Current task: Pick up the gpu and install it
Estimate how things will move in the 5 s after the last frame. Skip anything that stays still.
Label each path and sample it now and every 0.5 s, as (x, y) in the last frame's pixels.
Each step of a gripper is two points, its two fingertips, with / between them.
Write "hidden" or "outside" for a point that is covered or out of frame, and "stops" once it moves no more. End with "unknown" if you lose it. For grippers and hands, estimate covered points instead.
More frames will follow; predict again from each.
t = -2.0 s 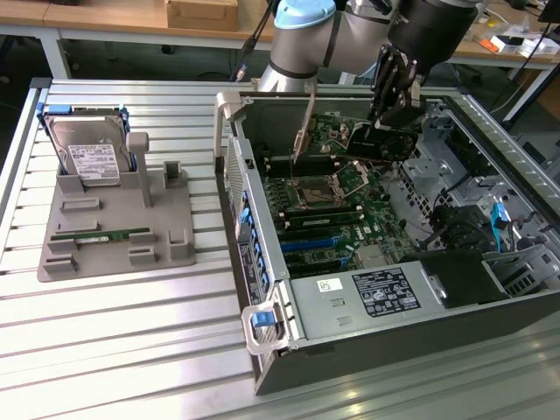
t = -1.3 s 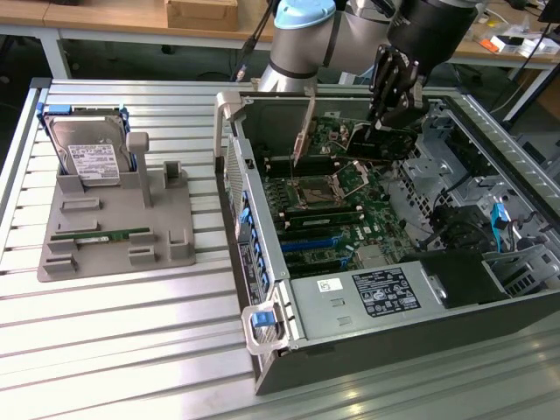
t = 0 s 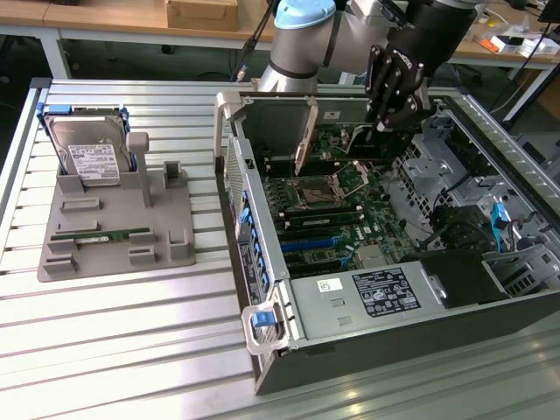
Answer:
green graphics card with black fan: (355, 143) (355, 144) (354, 145) (354, 147) (352, 148) (351, 150) (350, 151) (349, 153) stops
gripper: (368, 132)/(373, 140) (368, 132)/(373, 141) (368, 133)/(373, 141) (367, 135)/(372, 143) (366, 138)/(371, 146) (365, 140)/(370, 148) (364, 141)/(369, 150) (364, 143)/(368, 151) stops

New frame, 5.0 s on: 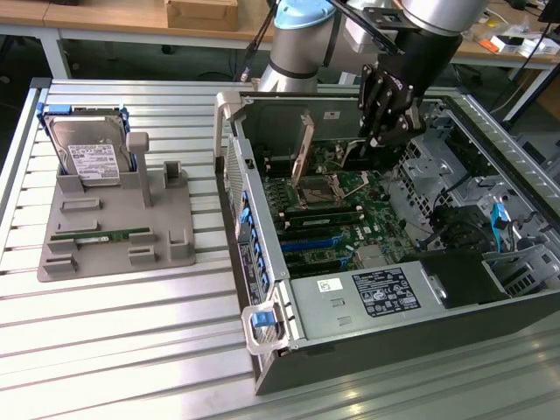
green graphics card with black fan: (347, 156) (346, 157) (345, 159) (344, 160) (341, 164) (338, 171) (334, 183) (329, 195) (325, 203) (321, 211) (317, 219)
gripper: (362, 146)/(367, 155) (362, 147)/(366, 156) (361, 149)/(366, 157) (359, 151)/(363, 159) (352, 156)/(356, 164) (351, 165)/(355, 173) (352, 177)/(356, 186) (343, 189)/(347, 198) (340, 196)/(344, 205) (335, 205)/(339, 214) (326, 215)/(330, 224)

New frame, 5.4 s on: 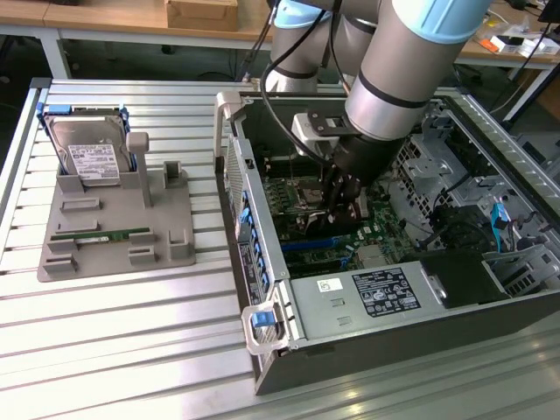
gripper: (322, 218)/(326, 227) (321, 218)/(325, 228) (321, 220)/(325, 230) (320, 222)/(324, 232) (319, 223)/(323, 232) (319, 224)/(322, 234) (318, 225)/(321, 234) (316, 226)/(320, 235) (316, 227)/(319, 236) (315, 226)/(320, 240) (315, 215)/(320, 231)

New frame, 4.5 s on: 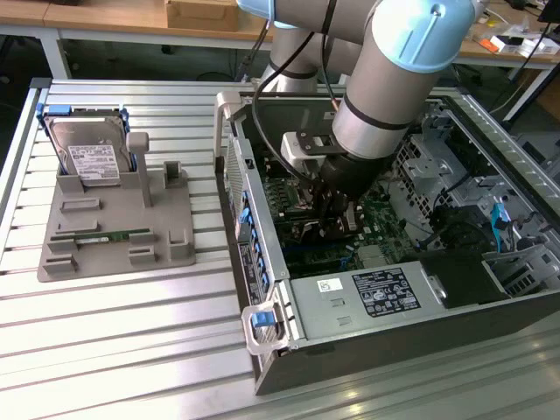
gripper: (315, 226)/(320, 240) (315, 215)/(320, 231) (315, 214)/(318, 224) (316, 216)/(319, 225) (314, 212)/(321, 229) (315, 212)/(321, 229) (314, 214)/(320, 231) (314, 214)/(320, 231) (314, 214)/(320, 231) (315, 213)/(321, 230) (316, 200)/(322, 216)

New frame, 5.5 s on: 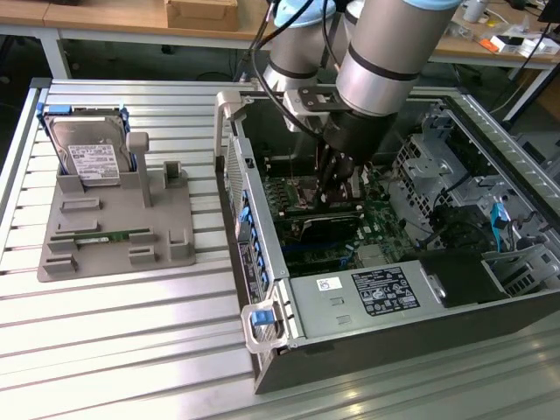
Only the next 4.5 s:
gripper: (321, 205)/(322, 206) (344, 205)/(344, 205) (351, 196)/(351, 196) (354, 188)/(354, 189) (341, 194)/(341, 194) (329, 200)/(329, 201) (315, 208)/(315, 208) (311, 212)/(311, 212) (308, 215)/(309, 216) (307, 219)/(307, 219)

